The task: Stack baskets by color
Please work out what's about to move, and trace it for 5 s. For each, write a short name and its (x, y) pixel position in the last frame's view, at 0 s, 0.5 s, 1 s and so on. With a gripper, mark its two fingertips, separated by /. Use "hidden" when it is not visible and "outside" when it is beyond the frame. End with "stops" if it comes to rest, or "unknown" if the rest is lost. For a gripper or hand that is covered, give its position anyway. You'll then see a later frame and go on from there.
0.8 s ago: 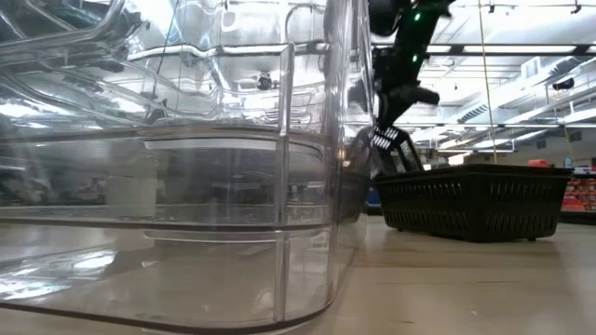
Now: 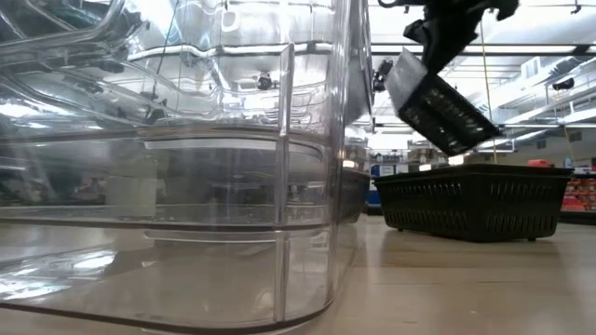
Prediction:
black slotted plastic basket: (440, 104) (484, 153) (526, 166) (521, 166) (521, 187) stops
black slotted plastic basket: (472, 202) (500, 195) (525, 205) stops
robot's left gripper: (138, 17)/(137, 16) (138, 17)/(137, 16) (138, 17)/(136, 16) (138, 19)/(136, 17) (138, 19)/(137, 17) (138, 13)/(136, 11) (138, 14)/(136, 13) (138, 16)/(137, 15) (137, 14)/(137, 13) (137, 12)/(136, 11) (146, 47)/(145, 47)
robot's right gripper: (427, 82)/(426, 82) (451, 127)/(450, 127) (474, 148)/(472, 149) (471, 162)/(467, 163) (472, 158)/(461, 163) (448, 129)/(438, 133) (421, 138)/(415, 141) (441, 144)/(436, 150) (469, 140)/(462, 148) (485, 113)/(475, 124) (490, 103)/(479, 114)

